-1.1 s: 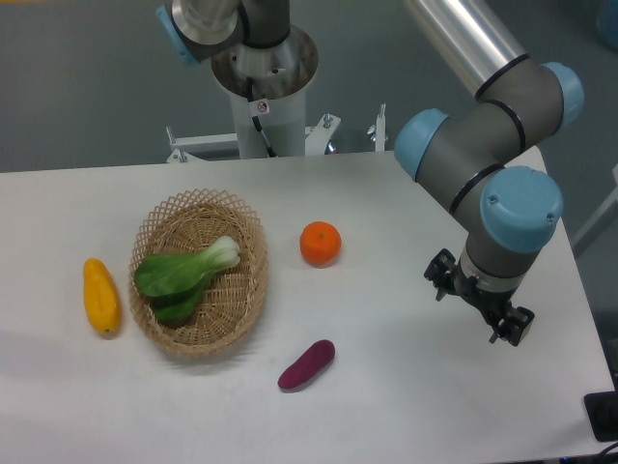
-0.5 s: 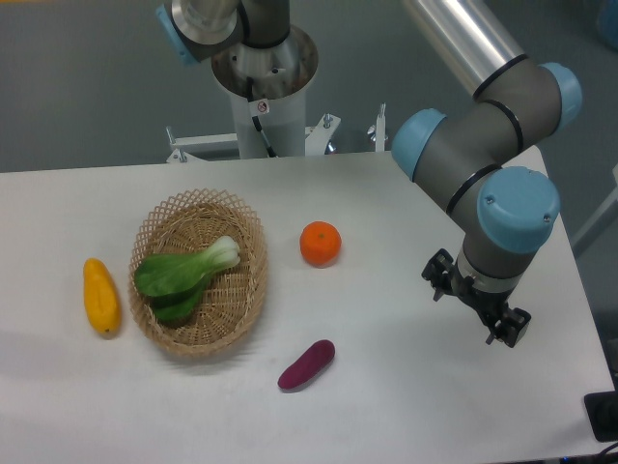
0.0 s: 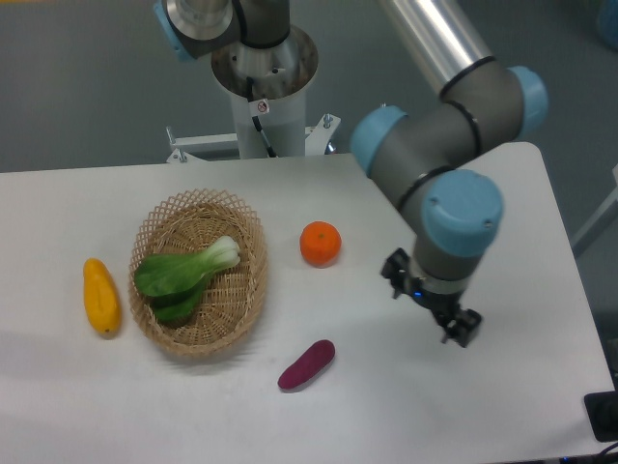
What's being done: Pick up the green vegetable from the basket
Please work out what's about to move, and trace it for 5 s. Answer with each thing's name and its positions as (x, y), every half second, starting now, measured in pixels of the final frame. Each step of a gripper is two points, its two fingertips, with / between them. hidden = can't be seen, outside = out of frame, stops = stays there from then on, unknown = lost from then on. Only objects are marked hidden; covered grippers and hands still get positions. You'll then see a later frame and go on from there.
green bok choy: (182, 276) (182, 276) (182, 276) (182, 276) (182, 276) (182, 277) (183, 280) (188, 280) (236, 293) (332, 324) (409, 337)
gripper: (447, 337)/(402, 297) (355, 315)/(316, 274) (280, 295)/(252, 253) (242, 282)/(211, 243) (227, 280)/(195, 247) (224, 282)/(191, 249) (214, 275)/(202, 263) (213, 274)/(202, 264) (267, 280)/(254, 271) (367, 314)/(351, 305) (446, 320)/(430, 311)

